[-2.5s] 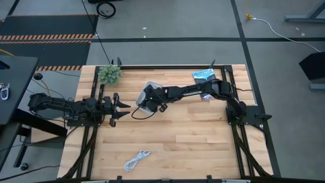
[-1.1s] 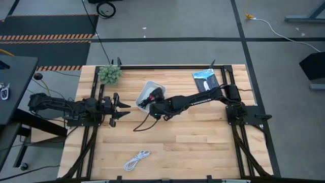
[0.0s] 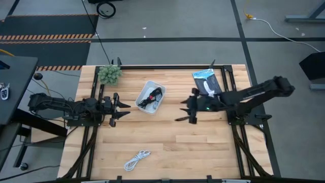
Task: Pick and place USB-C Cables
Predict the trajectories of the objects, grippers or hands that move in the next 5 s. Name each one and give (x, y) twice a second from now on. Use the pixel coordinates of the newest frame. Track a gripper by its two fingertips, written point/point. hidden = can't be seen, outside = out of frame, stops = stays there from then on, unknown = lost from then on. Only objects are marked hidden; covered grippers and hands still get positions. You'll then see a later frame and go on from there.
robot's left gripper: (131, 107)/(130, 112) (131, 107)/(130, 112) (130, 106)/(129, 111) (131, 114)/(129, 117) (130, 133)/(129, 135) (135, 148)/(134, 152) (134, 157)/(135, 162) (135, 159)/(137, 164) (141, 162)/(143, 165) (135, 156)/(137, 159) (134, 153)/(137, 160)
robot's right gripper: (180, 108)/(180, 103) (187, 120)/(187, 114) (194, 127)/(192, 122) (200, 125)/(199, 119) (203, 126)/(202, 121) (207, 128)/(205, 122) (206, 117)/(206, 112) (202, 110)/(202, 108) stops

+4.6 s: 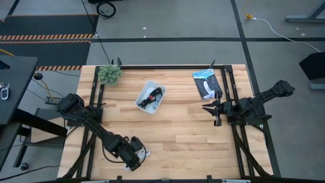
coiled white cable: (137, 160) (137, 160) (137, 160) (141, 157) (142, 157) (141, 158) (142, 154) (145, 136) (147, 106) (148, 96) (149, 96)
robot's left gripper: (135, 155)/(136, 159) (135, 153)/(137, 160) (136, 155)/(137, 158) (141, 148)/(141, 149) (142, 149)/(144, 154) (141, 150)/(144, 157) (142, 151)/(143, 154) (150, 127)/(151, 130) (152, 94)/(154, 97) (149, 91)/(151, 93) (150, 88)/(154, 93)

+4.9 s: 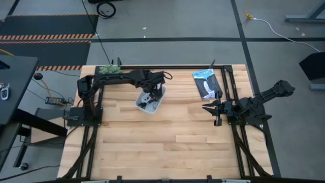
robot's left gripper: (150, 90)/(154, 94) (150, 91)/(153, 95) (151, 91)/(152, 93) (144, 92)/(145, 95) (142, 92)/(144, 94) (138, 94)/(139, 97) (135, 98)/(136, 101) (129, 92)/(130, 94) (125, 93)/(125, 93) (122, 91)/(122, 92) (122, 91)/(122, 91)

